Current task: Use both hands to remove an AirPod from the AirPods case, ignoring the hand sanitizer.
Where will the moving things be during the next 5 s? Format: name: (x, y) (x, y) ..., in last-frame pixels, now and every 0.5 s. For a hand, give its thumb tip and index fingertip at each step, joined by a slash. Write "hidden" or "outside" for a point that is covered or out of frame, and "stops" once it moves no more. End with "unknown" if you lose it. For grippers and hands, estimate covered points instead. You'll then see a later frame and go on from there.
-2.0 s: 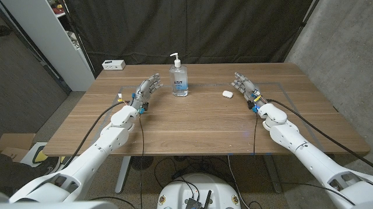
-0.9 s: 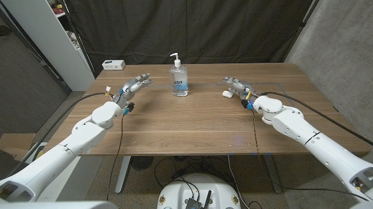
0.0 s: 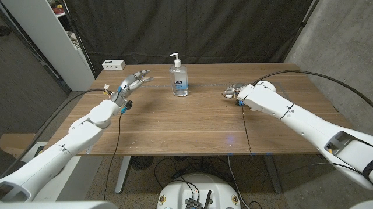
white AirPods case: (228, 94) (227, 94) (227, 94) (227, 94) (227, 94) (227, 95) (230, 88) (234, 80) (238, 70) (237, 62) (231, 56)
left robot hand: (154, 78)/(150, 70) (156, 78)/(152, 69) (158, 78)/(154, 70) (159, 78)/(156, 70) (161, 76)/(158, 69) (163, 71)/(161, 64) (166, 64)/(166, 59) (180, 61)/(180, 55) (202, 57)/(204, 53) (218, 56)/(219, 52) (228, 57)/(226, 54)
right robot hand: (223, 95)/(227, 90) (228, 96)/(231, 91) (227, 96)/(231, 91) (227, 96)/(230, 91) (227, 96)/(230, 91) (228, 97)/(230, 92) (232, 91)/(232, 85) (236, 83)/(238, 76) (239, 75)/(241, 66) (238, 68)/(239, 56) (233, 62)/(233, 50)

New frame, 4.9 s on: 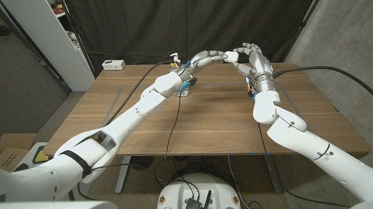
right robot hand: (233, 63)/(234, 51) (231, 61)/(230, 48) (232, 62)/(232, 49) (233, 62)/(233, 49) (233, 62)/(233, 49) (234, 63)/(234, 50) (234, 64)/(234, 52) (232, 67)/(234, 53) (231, 68)/(235, 56) (233, 66)/(235, 60) (235, 65)/(236, 62)

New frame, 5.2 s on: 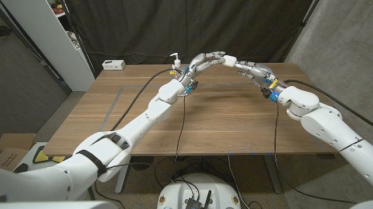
robot's right hand: (234, 61) (231, 61) (230, 61) (230, 61) (229, 62) (230, 63) (232, 64) (231, 66) stops

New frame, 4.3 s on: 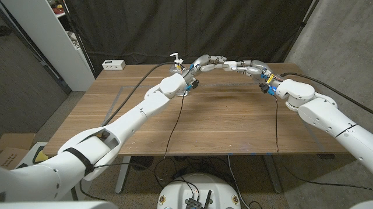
left robot hand: (225, 66)/(226, 60) (225, 65)/(227, 61) (224, 64)/(228, 63) (224, 63)/(228, 64) (221, 61)/(225, 59) (224, 57)/(224, 51) (227, 60)/(227, 54) (227, 63)/(226, 59) (226, 66)/(226, 61) stops

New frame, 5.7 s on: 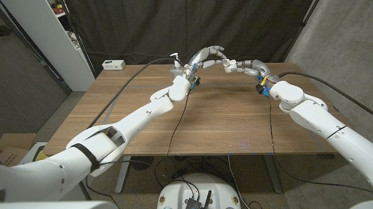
white AirPod earbud: (226, 63) (227, 62) (224, 70) (223, 80) (221, 89) (217, 95) (217, 97) (216, 99) stops
left robot hand: (226, 62)/(227, 59) (226, 62)/(226, 59) (225, 69)/(223, 67) (224, 78)/(224, 77) (221, 87)/(223, 87) (217, 93)/(219, 94) (216, 96)/(217, 95) (214, 98)/(216, 97) (214, 100)/(215, 97) (219, 90)/(221, 86) (224, 80)/(227, 74)

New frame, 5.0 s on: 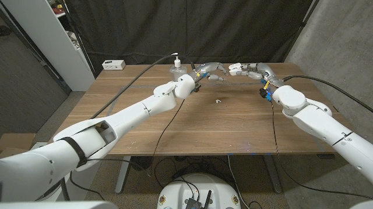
left robot hand: (224, 80)/(227, 74) (229, 71)/(232, 66) (232, 69)/(232, 65) (229, 67)/(229, 61) (231, 64)/(231, 59) (229, 68)/(229, 64) (228, 73)/(228, 65) (227, 73)/(230, 65) (228, 72)/(233, 66) (228, 73)/(230, 67) (228, 74)/(230, 68)

